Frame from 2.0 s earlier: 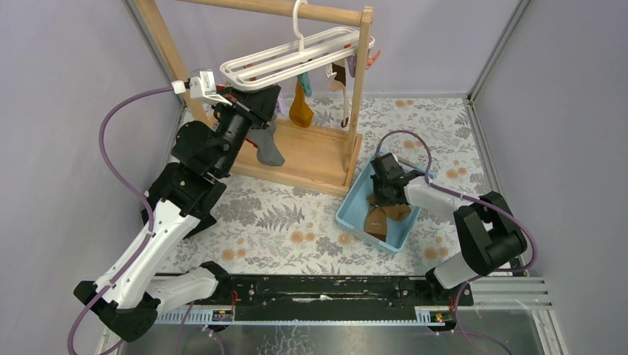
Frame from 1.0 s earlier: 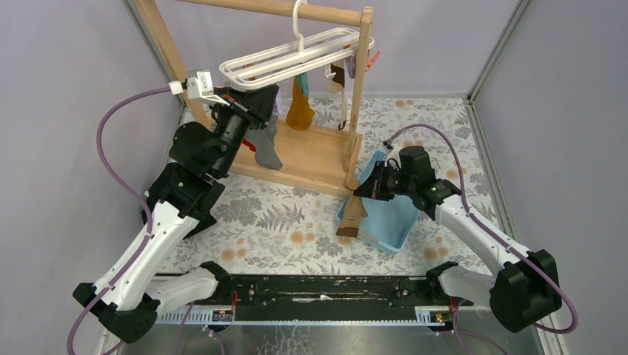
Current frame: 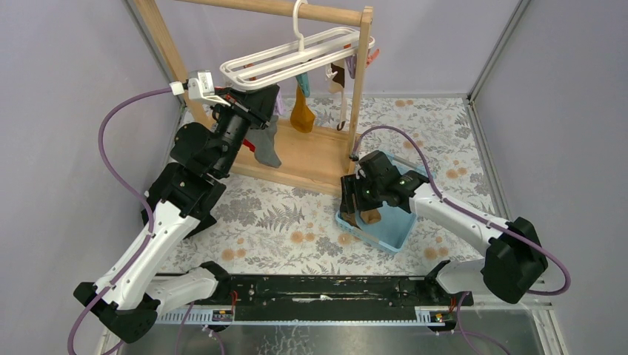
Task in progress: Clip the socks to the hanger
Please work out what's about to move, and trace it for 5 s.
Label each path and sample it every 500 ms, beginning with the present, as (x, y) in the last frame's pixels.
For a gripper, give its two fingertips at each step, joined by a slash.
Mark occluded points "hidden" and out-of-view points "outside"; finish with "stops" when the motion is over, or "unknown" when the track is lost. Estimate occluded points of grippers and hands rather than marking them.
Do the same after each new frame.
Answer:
brown sock: (360, 213) (360, 214) (360, 216) (361, 219) (363, 219) (362, 222) (360, 220) (359, 206) (345, 194) (326, 163) (319, 151)
robot's right gripper: (342, 209)/(358, 206) (344, 215)/(361, 210) (340, 219)/(357, 212) (351, 218)/(356, 216) (358, 201)/(361, 200) (346, 221)/(365, 213) (352, 226)/(352, 226) (348, 196)/(348, 196) (337, 189)/(337, 189) (321, 137)/(321, 137) (310, 136)/(310, 136)

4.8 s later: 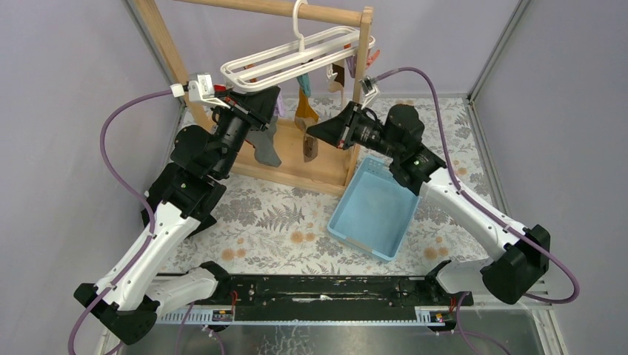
brown sock: (309, 138) (338, 176) (332, 199) (307, 195) (330, 214) (334, 210) (337, 209) (340, 211) (339, 213) stops
robot's right gripper: (309, 129)/(309, 129) (337, 161)/(337, 161) (329, 194)/(329, 194) (306, 182)/(306, 182) (337, 205)/(337, 205) (344, 206)/(352, 208) (350, 207)/(363, 209) (352, 206)/(368, 207) (346, 211)/(366, 206) (341, 219)/(361, 212) (349, 226)/(365, 221)

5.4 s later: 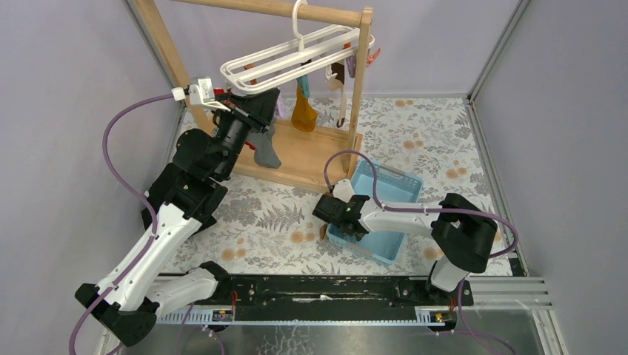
brown sock: (334, 218) (344, 197) (322, 195) (328, 195) (334, 194) (351, 195) (374, 196) (397, 197) (377, 164) (366, 156) (362, 154)
robot's right gripper: (357, 225)/(357, 225) (358, 200)/(358, 200) (328, 189)/(328, 189) (333, 215)/(333, 215) (346, 178)/(346, 178) (347, 209)/(347, 209) (342, 167)/(342, 167) (433, 161)/(433, 161) (366, 171)/(366, 171) (364, 157)/(364, 157) (364, 143)/(364, 143)

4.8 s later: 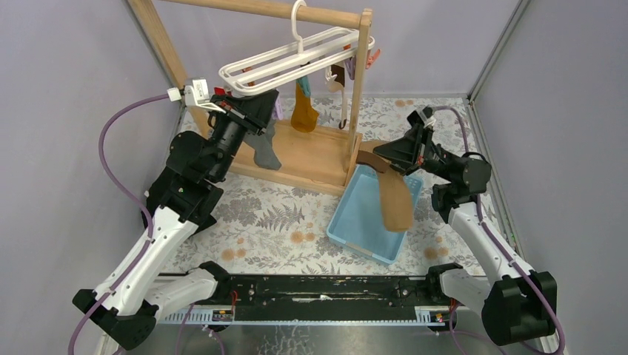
brown sock: (390, 184) (346, 148) (329, 150) (322, 137) (311, 120) (311, 124) (315, 130) (313, 127) stops
robot's right gripper: (373, 149)/(373, 149) (329, 147)/(329, 147) (316, 137)/(316, 137) (310, 118)/(310, 118) (308, 114)/(308, 114) (307, 111)/(307, 111) (306, 107)/(306, 107) (302, 102)/(302, 102) (300, 106)/(300, 106) (295, 113)/(295, 113) (302, 114)/(302, 114)

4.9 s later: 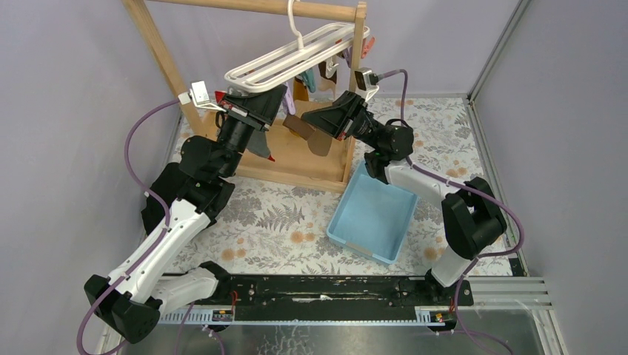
brown sock: (309, 129) (309, 129) (310, 129) (310, 129) (309, 129) (309, 129) (309, 129) (311, 128) (307, 127) (296, 127) (300, 122)
white clip hanger: (297, 55) (297, 55) (297, 55) (297, 55) (298, 55) (298, 54) (299, 54) (310, 46) (304, 50) (293, 50) (298, 48)
robot's left gripper: (284, 86)/(285, 85) (285, 85)/(286, 85) (285, 85)/(286, 85) (286, 85)/(286, 85) (286, 85)/(287, 85) (287, 85)/(288, 85) (288, 85)/(289, 84) (292, 92)/(297, 89) (288, 103)/(296, 98) (267, 116)/(279, 108) (248, 126)/(267, 116)
robot's right gripper: (302, 114)/(302, 114) (300, 114)/(300, 114) (298, 112)/(298, 112) (302, 113)/(302, 113) (301, 114)/(301, 114) (299, 113)/(299, 113) (299, 112)/(299, 112) (298, 111)/(298, 111) (293, 113)/(292, 112) (294, 113)/(288, 109) (297, 144)/(295, 146)

